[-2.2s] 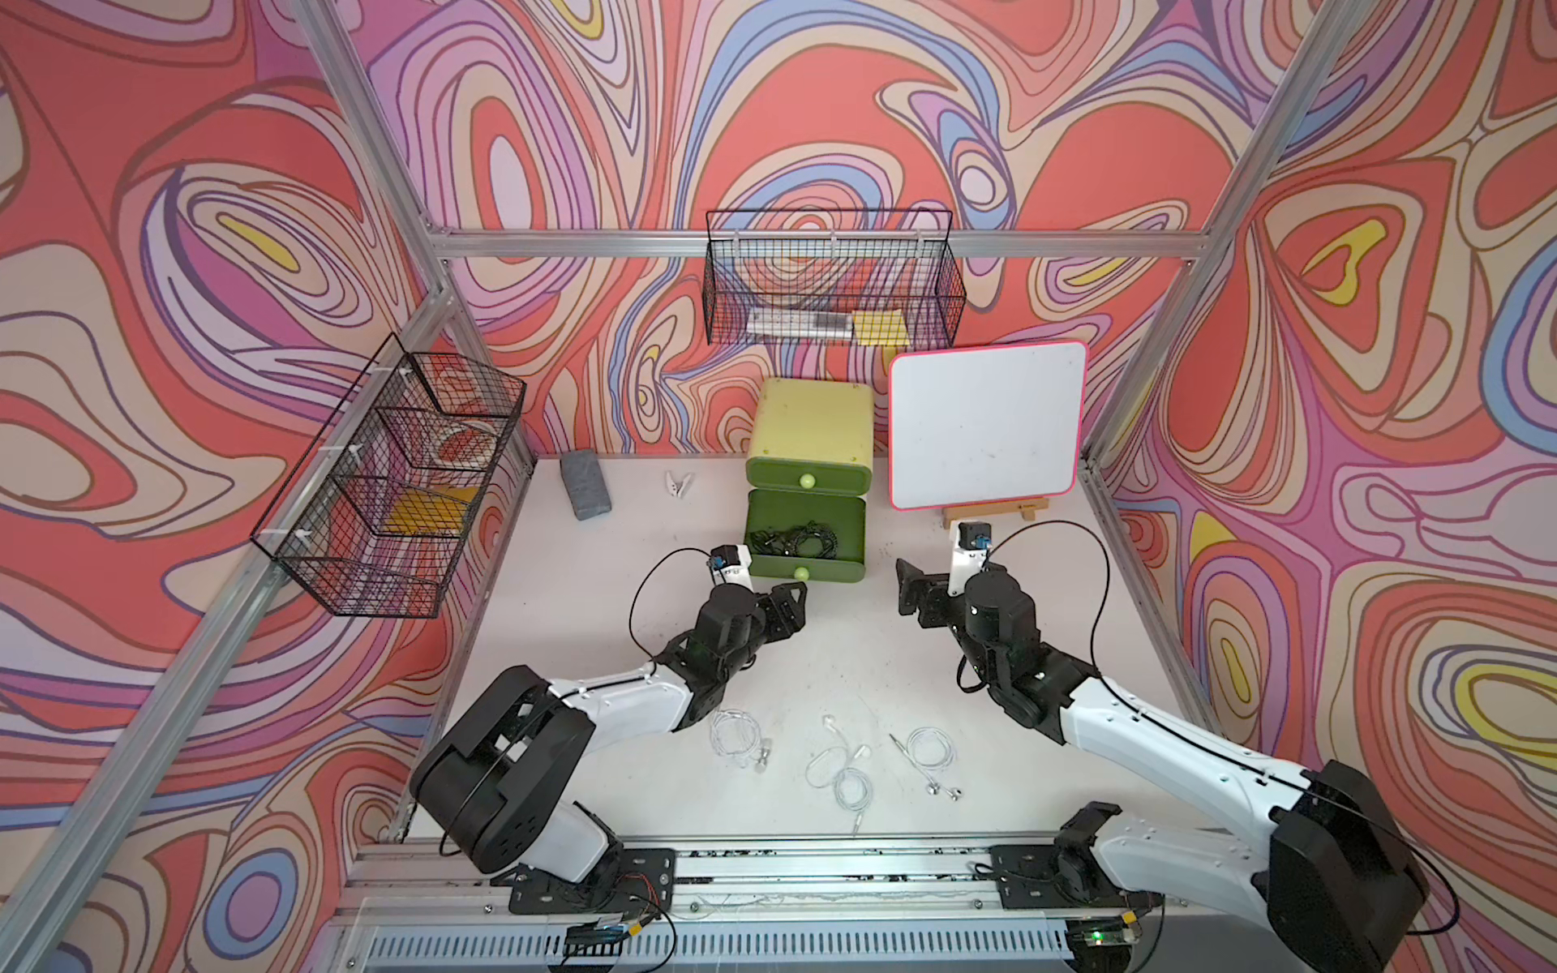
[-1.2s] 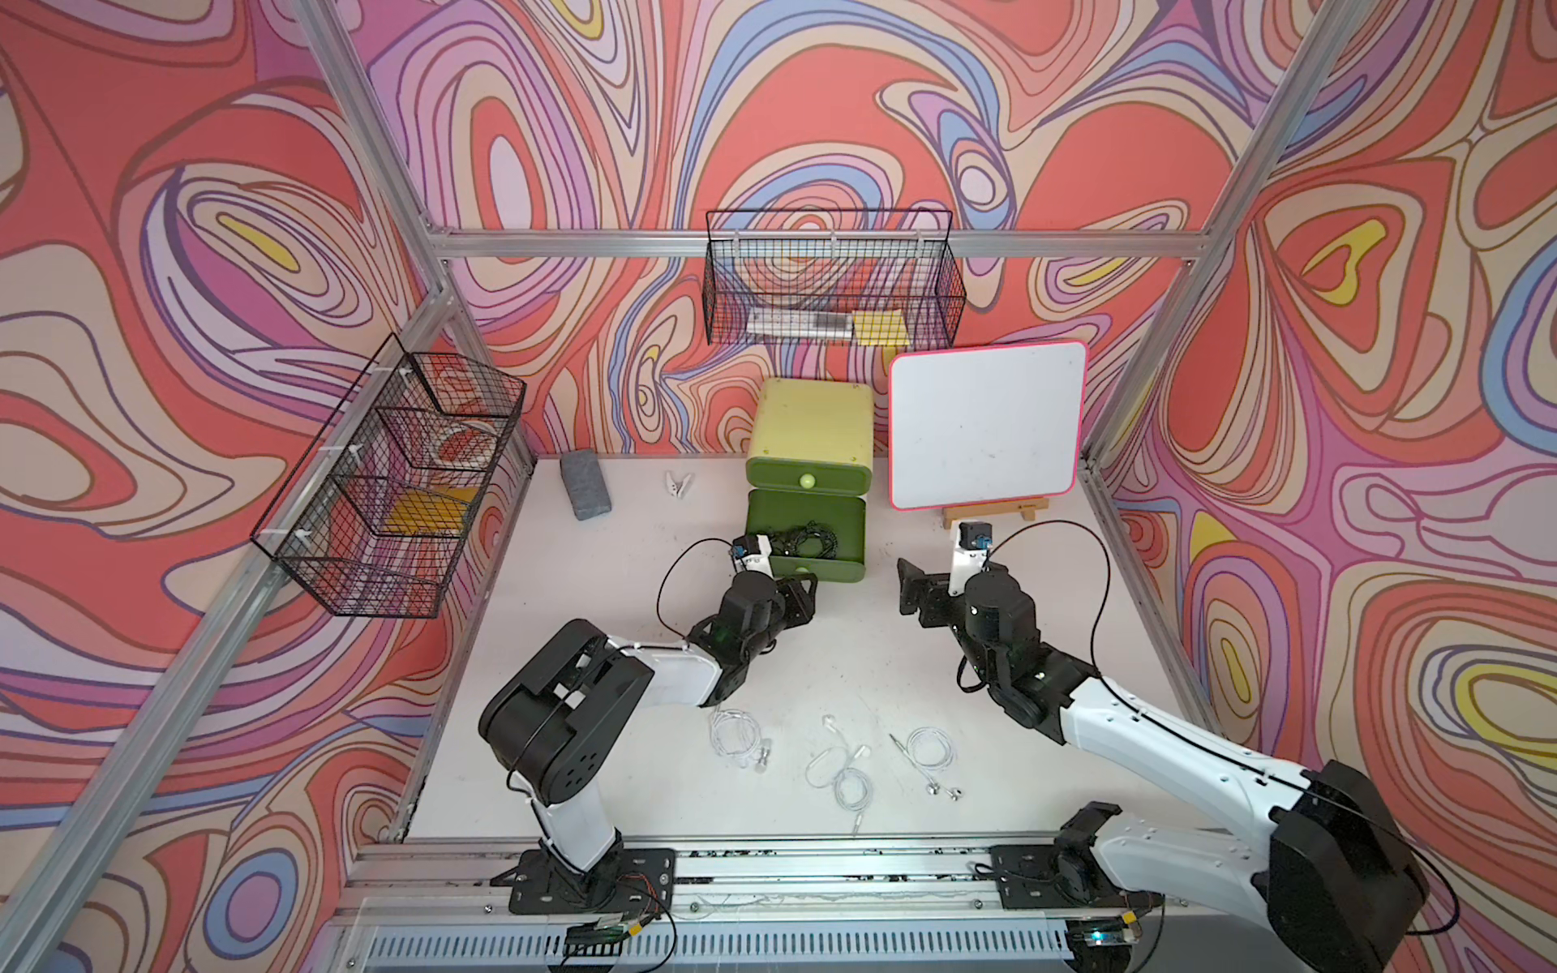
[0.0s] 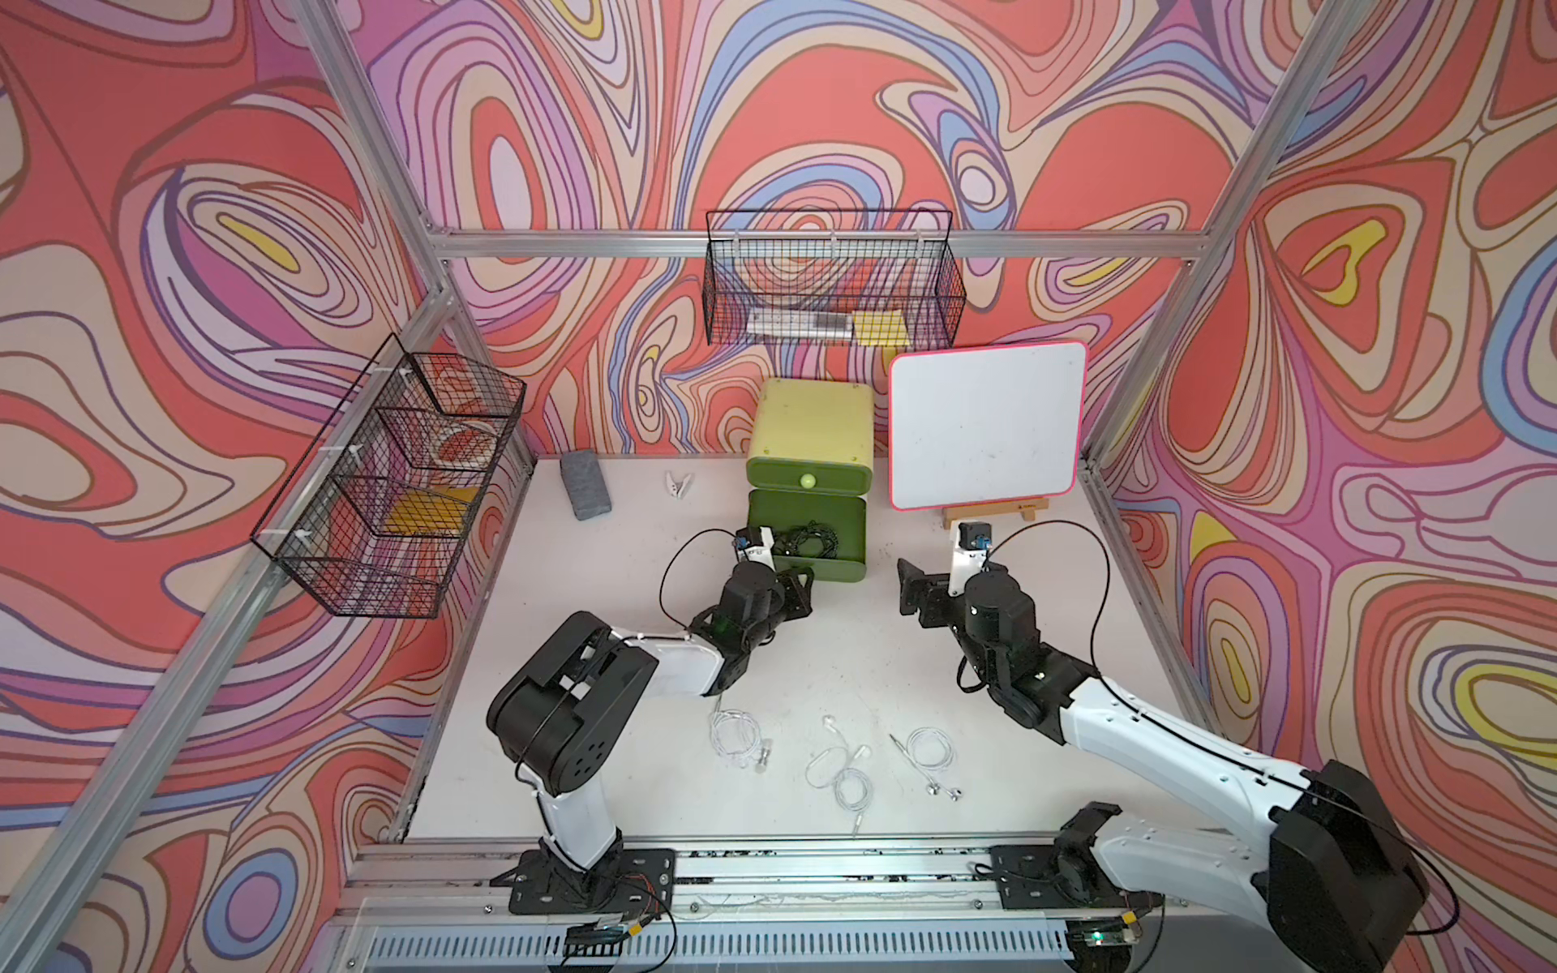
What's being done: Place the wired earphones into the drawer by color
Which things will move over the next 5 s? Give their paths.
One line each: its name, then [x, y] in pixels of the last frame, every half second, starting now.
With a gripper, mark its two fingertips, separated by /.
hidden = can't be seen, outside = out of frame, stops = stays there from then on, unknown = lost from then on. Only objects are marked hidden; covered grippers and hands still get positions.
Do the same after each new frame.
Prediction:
green middle drawer: [805, 533] [807, 524] [808, 511] [808, 497] [808, 486] stops
black wired earphones: [793, 540] [795, 532] [797, 518] [798, 506] hidden hidden hidden hidden hidden hidden hidden
robot's left gripper: [804, 575]/[813, 573] [806, 566]/[815, 563] [805, 549]/[813, 547] [807, 533]/[815, 531] [809, 519]/[817, 517] [809, 513]/[820, 511] [799, 524]/[816, 520] [782, 543]/[802, 529] [791, 552]/[802, 535] [799, 544]/[807, 530] [802, 539]/[809, 525]

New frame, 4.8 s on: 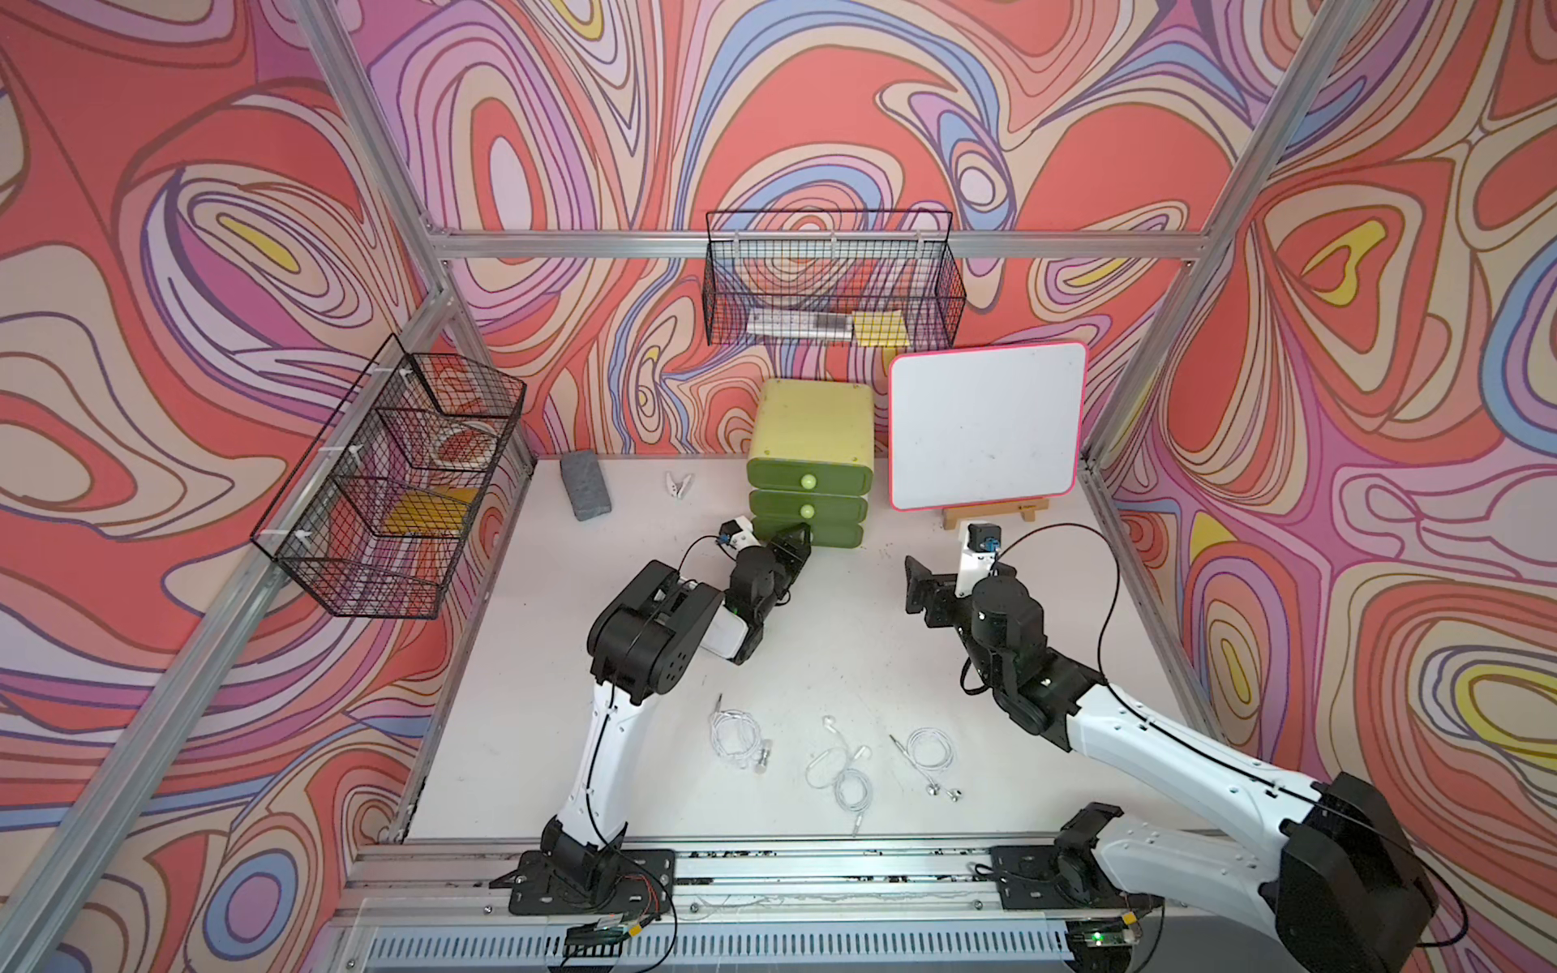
robot's right gripper: [910, 560]/[972, 556] [910, 559]/[972, 556] [910, 560]/[972, 556] [910, 559]/[972, 556] [910, 560]/[972, 557] [903, 562]/[965, 558] [853, 546]/[908, 541] [843, 540]/[895, 544] [845, 528]/[897, 537] [844, 513]/[894, 523] [841, 511]/[892, 521]

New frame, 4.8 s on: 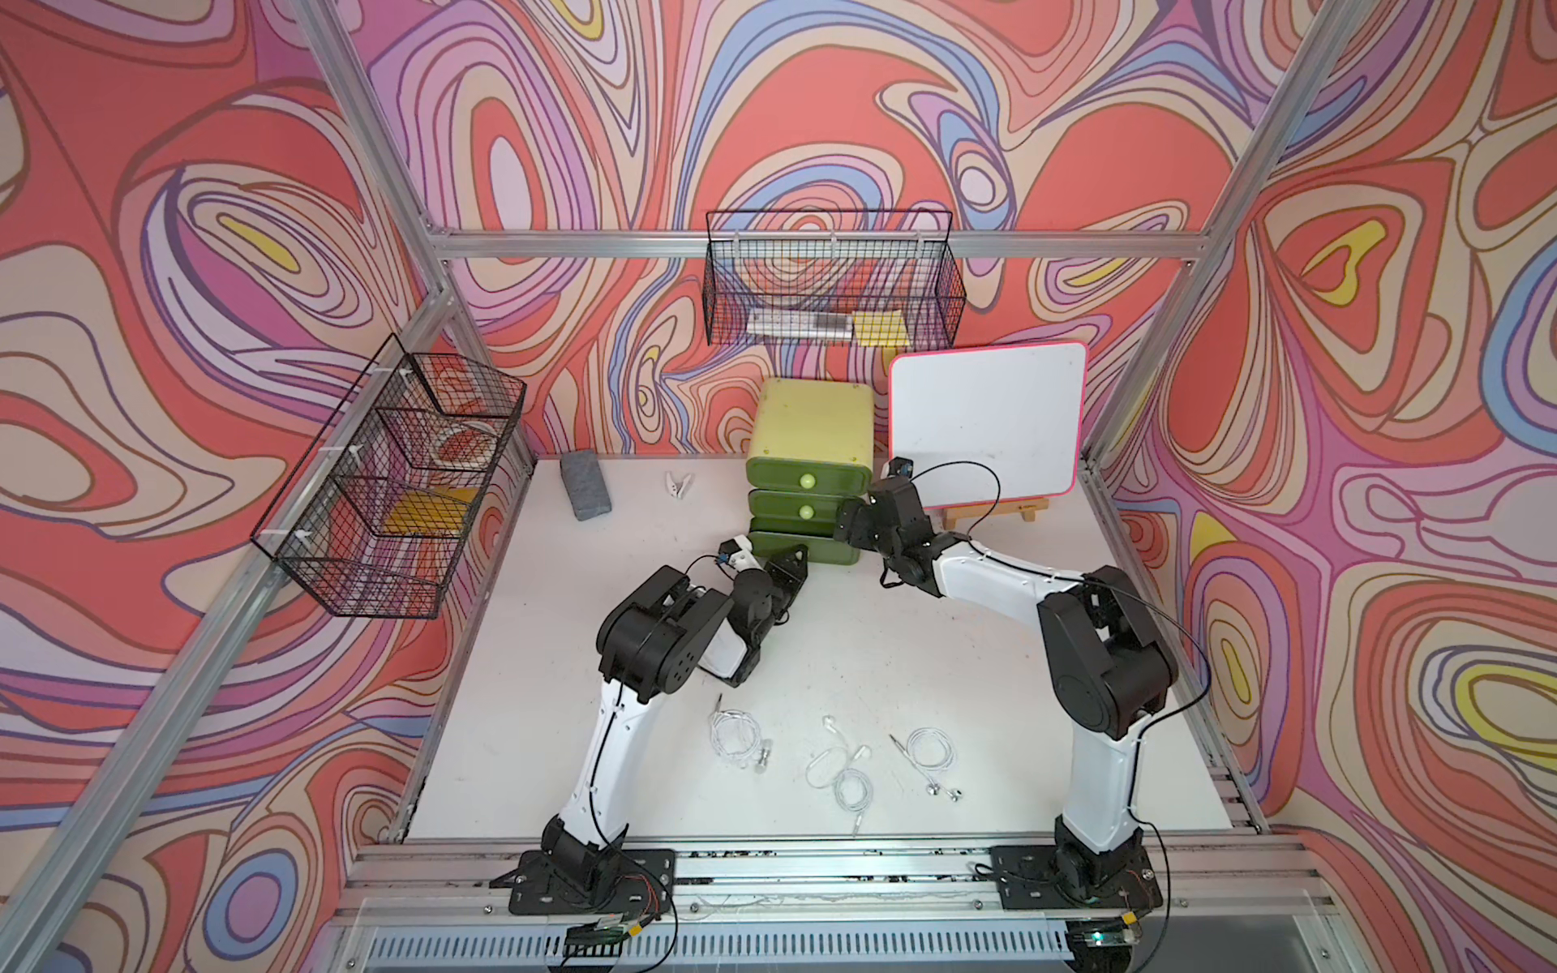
green bottom drawer: [805, 525] [808, 530] [808, 540] [808, 550] stops
robot's left gripper: [805, 554]/[807, 548] [808, 561]/[810, 555] [808, 574]/[811, 568] [808, 585]/[811, 579] [802, 595]/[805, 589] [795, 606]/[804, 588] [767, 640]/[781, 617] [762, 645]/[778, 623] [755, 620]/[790, 599] [721, 639]/[768, 621] [711, 642]/[760, 624]
robot's right gripper: [841, 511]/[891, 521] [843, 510]/[893, 521] [844, 510]/[894, 520] [845, 510]/[894, 520] [844, 509]/[894, 519] [845, 511]/[896, 519] [863, 539]/[913, 540] [898, 652]/[940, 656] [885, 727]/[925, 723] [898, 759]/[929, 753] [904, 765]/[928, 759]

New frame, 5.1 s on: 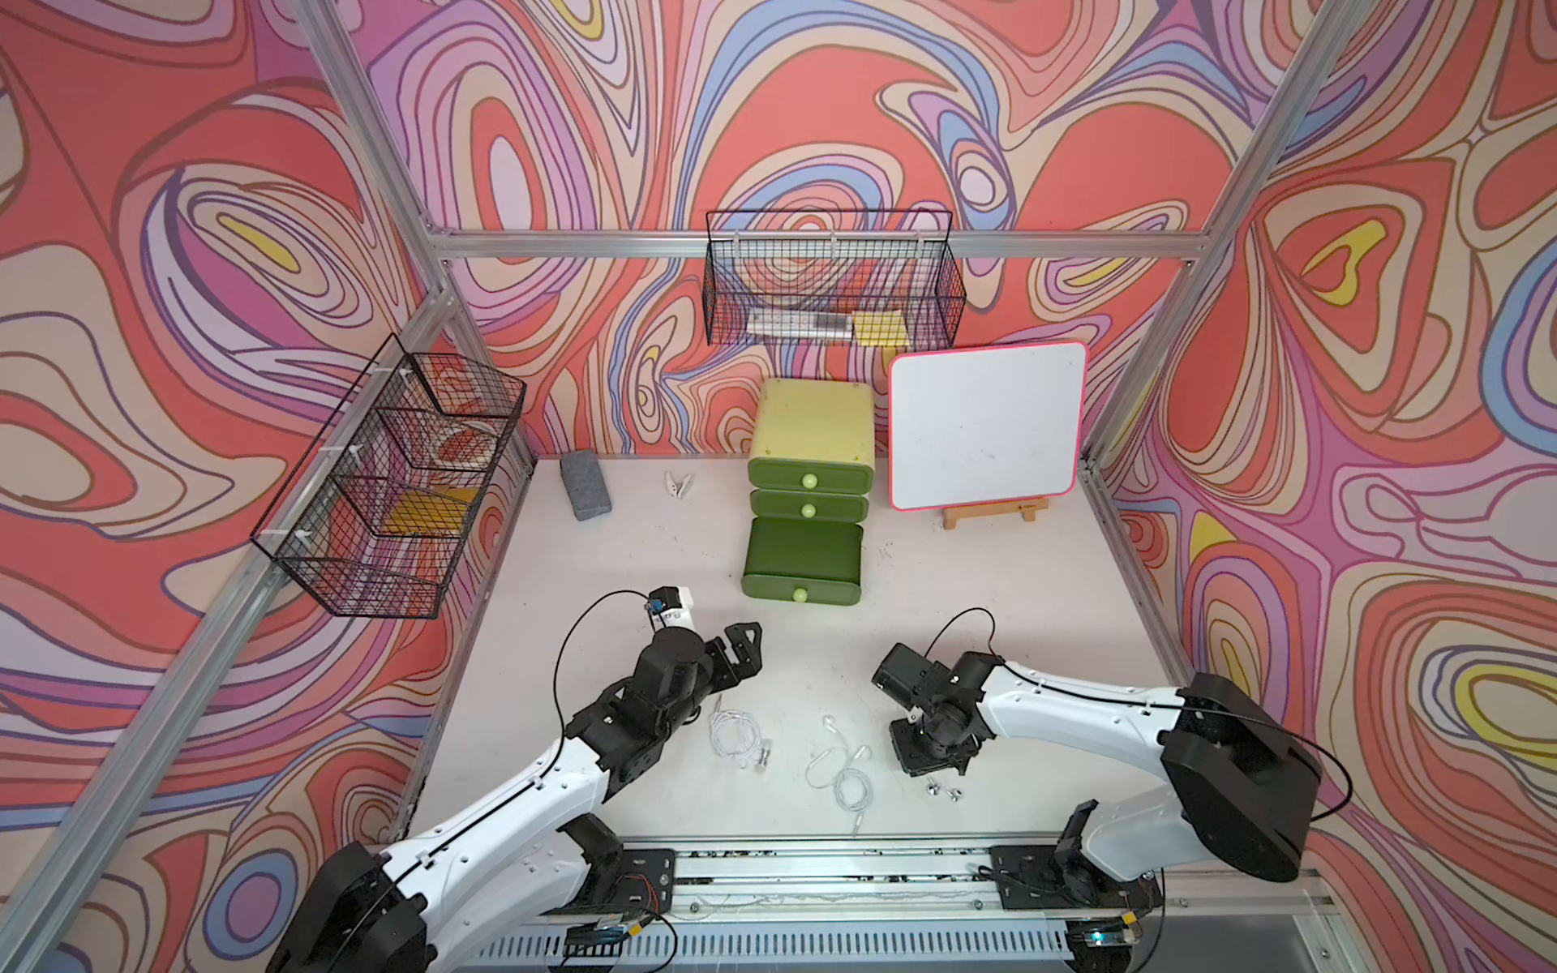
white wired earphones: [927, 757] [927, 759] [917, 746] [878, 669] hidden hidden hidden hidden [803, 564] stops
robot's left gripper: [710, 646]/[758, 628] [708, 645]/[757, 627] [704, 645]/[753, 627] [685, 650]/[738, 634] [675, 657]/[732, 647] [666, 655]/[725, 647] [663, 658]/[723, 650] [660, 668]/[721, 661] [662, 670]/[722, 661] [670, 696]/[727, 689] [683, 712]/[732, 707]
robot's right gripper: [907, 764]/[926, 760] [913, 762]/[916, 761] [905, 742]/[908, 742] [857, 642]/[860, 641] [829, 551]/[831, 551] [818, 529]/[821, 528] [811, 542]/[814, 542] [807, 551]/[811, 550] [805, 554]/[826, 553] [833, 550]/[884, 547] [859, 573]/[915, 564]

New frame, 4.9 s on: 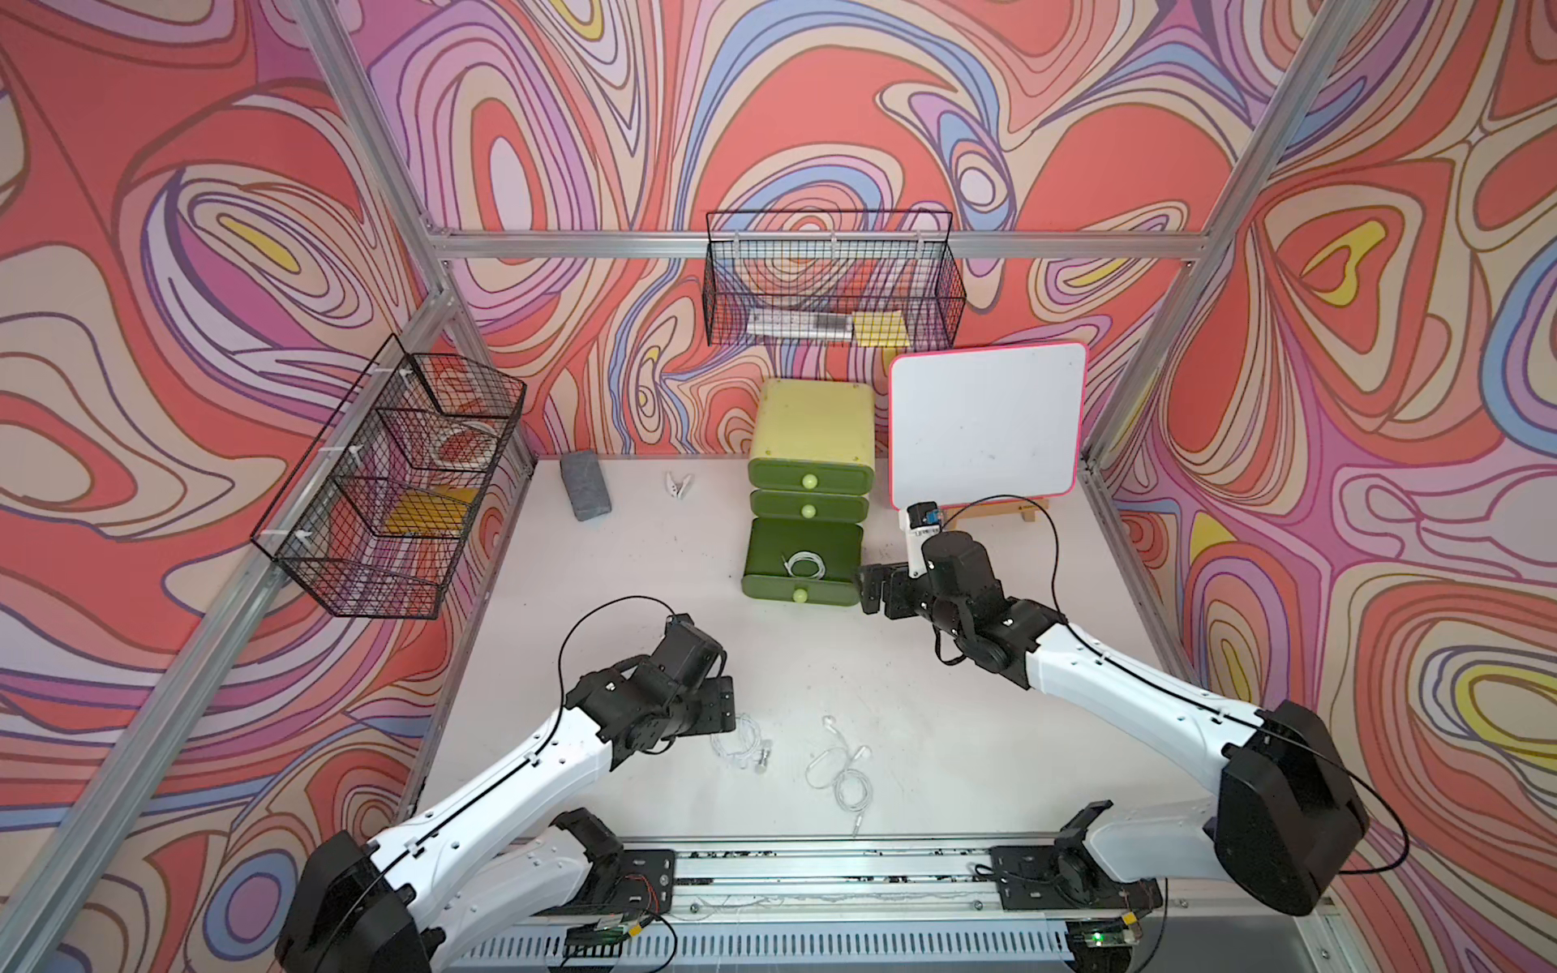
white wired earphones: [740, 737] [740, 737] [740, 737] [740, 737] [740, 735] [741, 731] [742, 727] [751, 704] [771, 660] [791, 616] [798, 580]
robot's left gripper: [681, 708]/[731, 703] [690, 727]/[735, 723] [697, 731]/[735, 728] [706, 735]/[731, 734] [714, 736]/[725, 735] [720, 734]/[721, 734] [715, 729]/[716, 729] [729, 688]/[730, 688] [737, 657]/[738, 657] [777, 593]/[778, 593] [784, 546]/[785, 546]
robot's right gripper: [855, 571]/[910, 563] [869, 576]/[927, 567] [878, 569]/[937, 561] [880, 568]/[939, 560] [882, 566]/[941, 558] [882, 566]/[942, 558] stops

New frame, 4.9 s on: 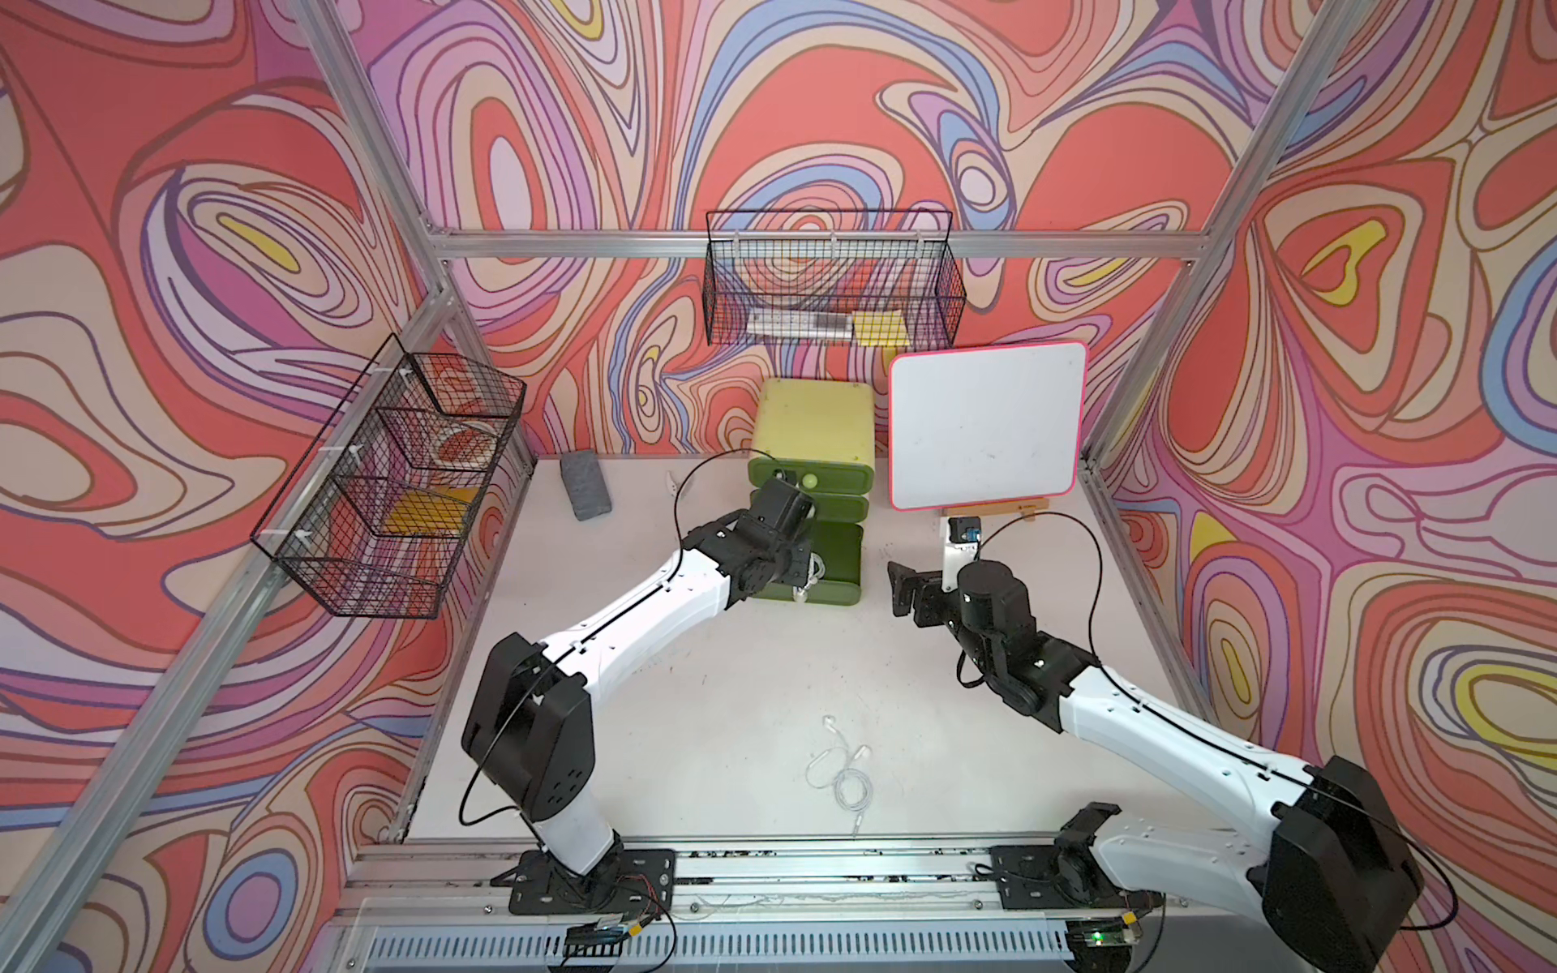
robot's left gripper: [786, 553]/[787, 554] [782, 528]/[783, 528] [787, 537]/[787, 537] [783, 539]/[789, 540] [755, 547]/[788, 547] [718, 608]/[772, 605] [704, 639]/[759, 633] stops
robot's right gripper: [893, 565]/[953, 559] [893, 565]/[954, 559] [893, 565]/[954, 558] [892, 565]/[953, 558] [876, 576]/[933, 564] [848, 655]/[897, 649] [843, 748]/[889, 740] [855, 788]/[888, 780] [858, 791]/[884, 783] [864, 788]/[879, 783] [871, 786]/[873, 785]

